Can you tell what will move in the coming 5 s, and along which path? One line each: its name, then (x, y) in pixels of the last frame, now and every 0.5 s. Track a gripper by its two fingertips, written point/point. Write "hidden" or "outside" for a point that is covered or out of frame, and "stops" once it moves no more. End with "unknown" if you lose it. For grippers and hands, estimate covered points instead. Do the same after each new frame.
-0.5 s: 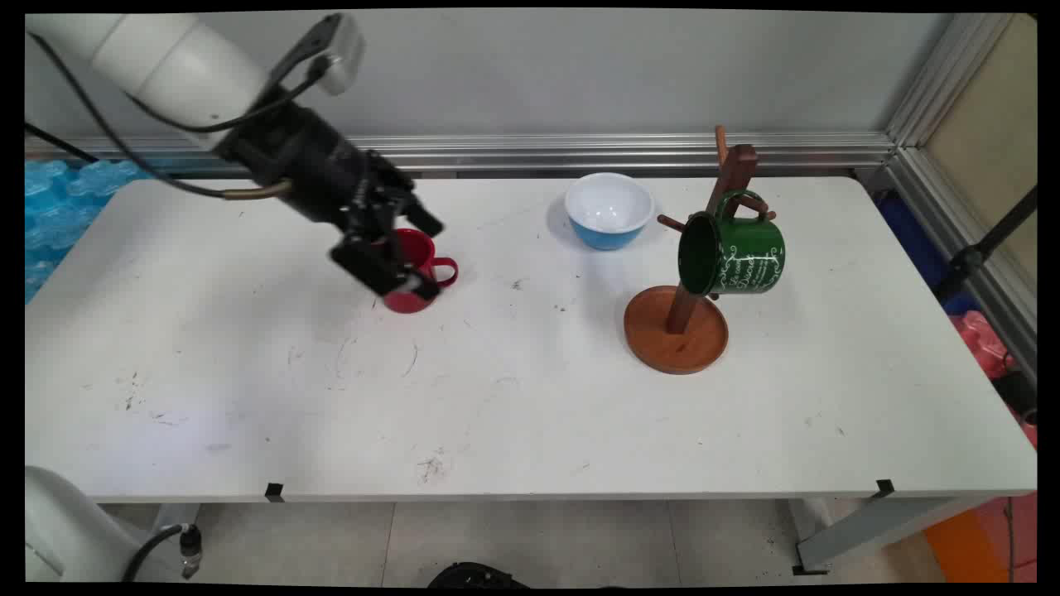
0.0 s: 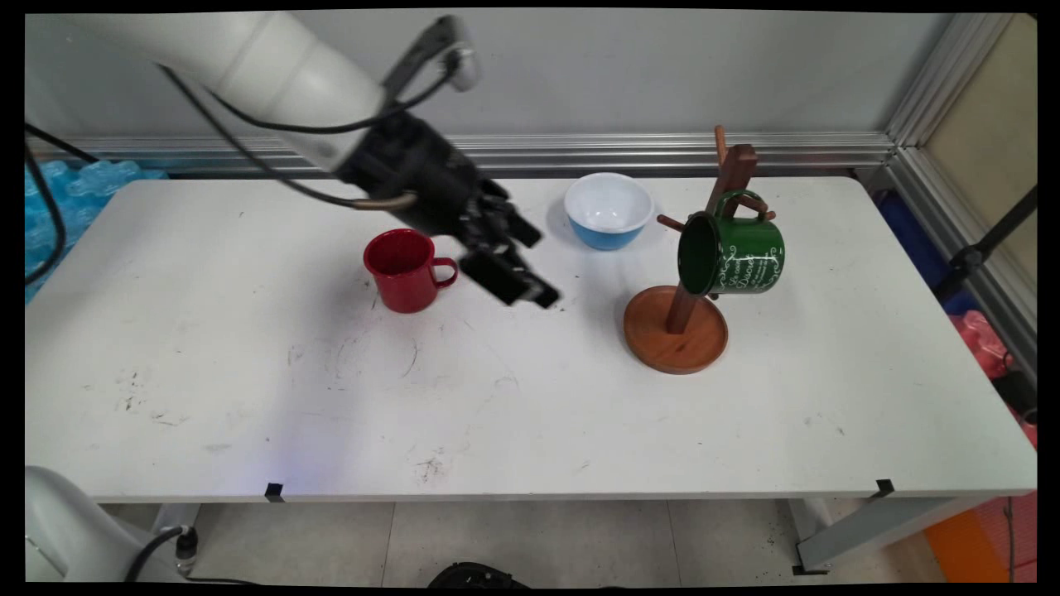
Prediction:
green mug with white lettering: (732, 250) (732, 250) (732, 250) (732, 250) (733, 251) (744, 256) (753, 260) (760, 250) (770, 237) (784, 237) (767, 256)
black robot gripper: (553, 301)/(537, 240) (627, 305)/(606, 244) (700, 310)/(676, 247) (761, 313)/(734, 250) (771, 310)/(745, 252) (767, 303)/(752, 271) (762, 296)/(757, 286) (769, 287)/(764, 277) (780, 273)/(775, 263) (797, 275)/(792, 263) (773, 298)/(769, 286)

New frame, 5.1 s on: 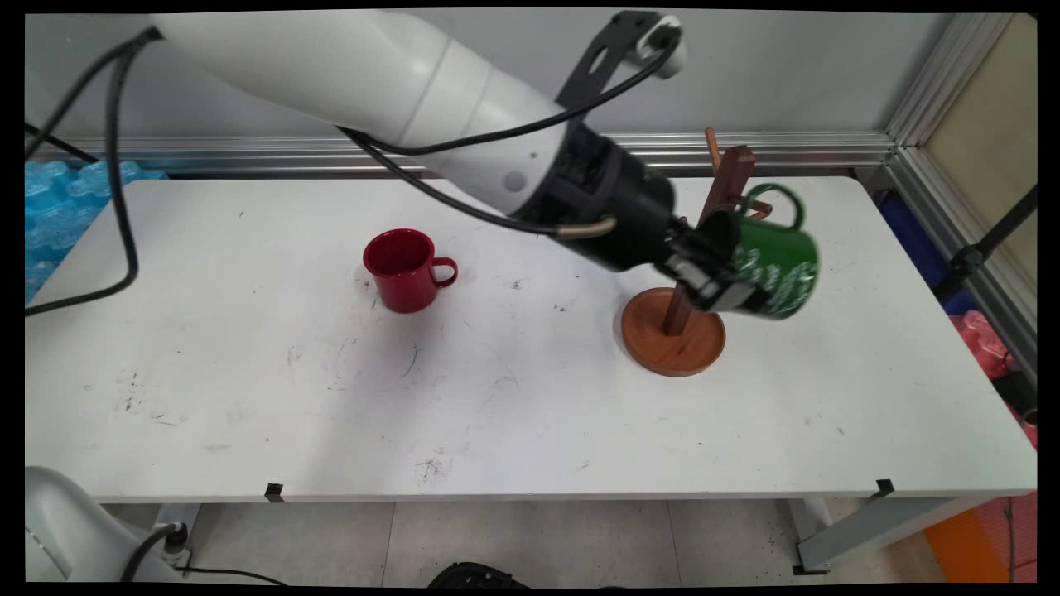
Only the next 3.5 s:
green mug with white lettering: (762, 262) (646, 263) (532, 271) (423, 283) (382, 306) (350, 331) (341, 349) (340, 360)
black robot gripper: (765, 305)/(762, 293) (642, 302)/(641, 291) (520, 306)/(522, 296) (402, 314)/(408, 306) (360, 333)/(367, 326) (327, 354)/(334, 347) (316, 369)/(325, 364) (315, 377)/(323, 372)

